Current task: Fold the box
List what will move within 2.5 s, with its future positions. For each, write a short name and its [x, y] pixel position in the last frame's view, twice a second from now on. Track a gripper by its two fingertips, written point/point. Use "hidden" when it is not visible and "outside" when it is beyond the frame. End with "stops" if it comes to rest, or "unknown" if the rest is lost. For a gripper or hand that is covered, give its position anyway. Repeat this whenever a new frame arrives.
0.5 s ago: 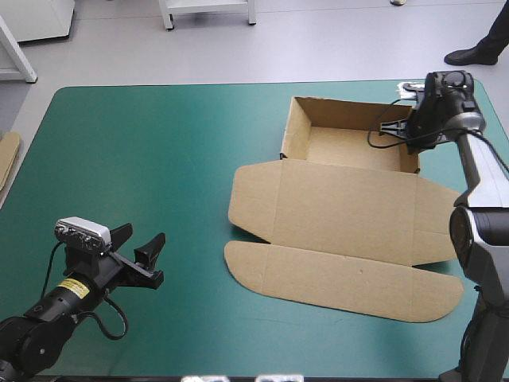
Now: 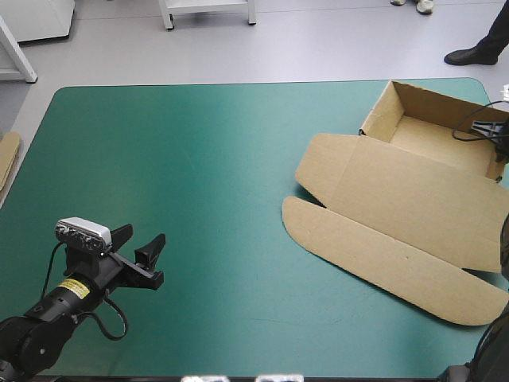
brown cardboard box: [414, 206] [441, 210] [446, 210] stops
right gripper: [494, 154]/[501, 157] outside outside outside outside [455, 103]/[475, 81]

